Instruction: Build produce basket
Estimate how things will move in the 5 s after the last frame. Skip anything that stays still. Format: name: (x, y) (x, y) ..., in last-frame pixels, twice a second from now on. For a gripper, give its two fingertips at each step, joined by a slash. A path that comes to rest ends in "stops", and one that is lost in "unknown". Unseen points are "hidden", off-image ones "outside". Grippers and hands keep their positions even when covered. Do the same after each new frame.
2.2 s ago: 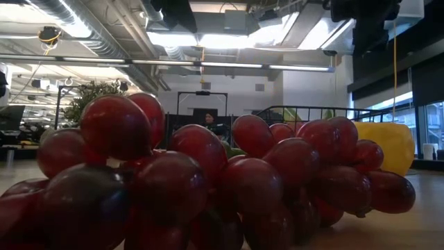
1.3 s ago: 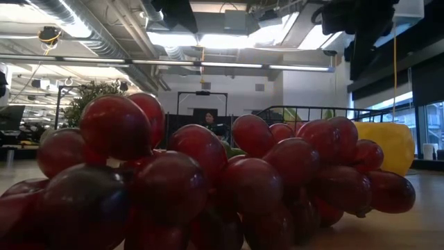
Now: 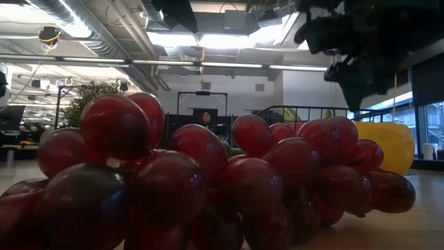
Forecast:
yellow bell pepper: (382, 150) (383, 150) (383, 151) (384, 151) (389, 151) (397, 151) (393, 151) (389, 150) (387, 149) (383, 144) (359, 123)
robot's right gripper: (379, 94)/(354, 110) (387, 116)/(361, 127) (384, 113)/(358, 123) (414, 117)/(363, 124) (413, 130)/(360, 134) (421, 141)/(366, 144) (411, 142)/(369, 144) (407, 139)/(368, 141) (403, 136)/(367, 139) (395, 136)/(365, 139) (359, 100)/(340, 106)

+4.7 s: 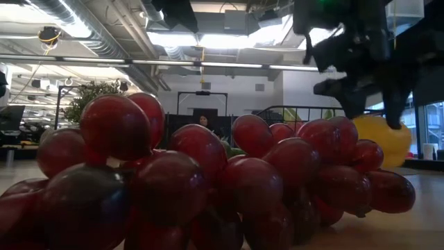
yellow bell pepper: (379, 142) (345, 110) (311, 79) (306, 88) (309, 106) (311, 125) stops
robot's left gripper: (199, 30)/(197, 25) (199, 29)/(198, 24) (199, 29)/(198, 24) (200, 29)/(199, 24) (200, 30)/(200, 25) (200, 30)/(200, 25) (200, 31)/(200, 25) (188, 35)/(191, 27) (120, 51)/(130, 44) (73, 37)/(84, 30) outside
robot's right gripper: (389, 130)/(361, 133) (334, 76)/(321, 83) (304, 59)/(302, 61) (315, 95)/(311, 95) (318, 112)/(312, 113) (319, 114)/(309, 115) (318, 104)/(310, 105) (318, 70)/(315, 78) (323, 44)/(320, 59) (326, 30)/(319, 49) (337, 13)/(323, 38)

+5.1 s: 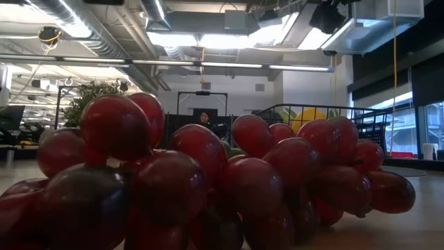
bunch of red grapes: (198, 182) (198, 182) (197, 182) (197, 183) (196, 184) (198, 182) (203, 178) (208, 166) (217, 123) (239, 87) (266, 67)
robot's right gripper: (344, 4)/(325, 32) outside/(314, 3) outside/(282, 30) (345, 68)/(281, 96) (356, 93)/(266, 127) (354, 184)/(265, 196) (310, 187)/(306, 188) (313, 147)/(313, 147) (268, 102)/(268, 102) (266, 63)/(266, 63) (264, 26)/(264, 26)

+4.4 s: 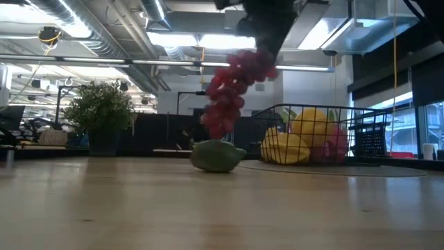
bunch of red grapes: (234, 91) (261, 71) (287, 52) (318, 46) (354, 96) (356, 124) (354, 135) (356, 141) stops
robot's left gripper: outside outside outside outside outside outside outside outside (173, 18)/(178, 10) (183, 54)/(189, 50) (215, 98)/(220, 95)
robot's right gripper: (269, 70)/(269, 70) (262, 35)/(262, 35) outside (337, 31)/(337, 31) (371, 81)/(371, 81) (373, 106)/(373, 106) (377, 116)/(377, 116) (371, 117)/(370, 116) (350, 89)/(350, 88) (333, 59)/(334, 61) (333, 57)/(333, 60)

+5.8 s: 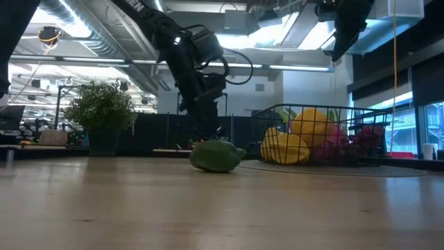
green cucumber: (223, 155) (223, 155) (223, 155) (223, 153) (228, 153) (226, 151) (213, 154) (190, 157) (192, 157) stops
robot's left gripper: (211, 132)/(214, 132) (209, 137)/(213, 136) (213, 141)/(217, 141) (215, 148)/(220, 149) (216, 157)/(220, 157) (219, 155)/(219, 155) (196, 152)/(196, 152) (168, 147)/(168, 147) (177, 102)/(177, 102) (166, 53)/(166, 53) (156, 50)/(156, 50)
robot's right gripper: (333, 58)/(333, 60) (333, 58)/(333, 60) (331, 57)/(331, 60) (331, 57)/(331, 60) (329, 57)/(329, 59) (329, 57)/(329, 59) (329, 57)/(329, 59) (329, 57)/(329, 60) (326, 46)/(324, 50) (298, 29)/(293, 32) (268, 46)/(261, 48)

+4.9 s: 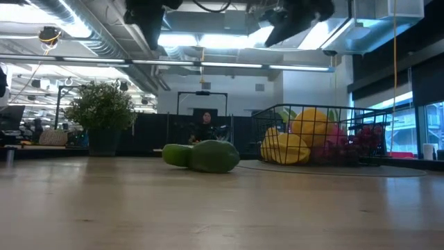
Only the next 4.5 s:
green cucumber: (194, 156) (194, 156) (192, 156) (190, 156) (188, 156) (205, 136) (232, 101) (263, 51) (313, 52) (343, 93)
robot's left gripper: (157, 50)/(157, 50) (153, 46)/(153, 46) (151, 45)/(151, 45) (150, 46)/(150, 46) (147, 46)/(147, 46) (147, 46)/(147, 46) (148, 38)/(148, 38) (148, 35)/(148, 35) (152, 38)/(152, 38) (153, 40)/(153, 40)
robot's right gripper: (275, 42)/(269, 44) (252, 91)/(238, 89) (222, 137)/(208, 130) (223, 158)/(208, 151) (222, 165)/(216, 162) (245, 142)/(240, 141) (262, 97)/(258, 96) (288, 53)/(285, 52) (339, 52)/(337, 51) (372, 84)/(372, 85)

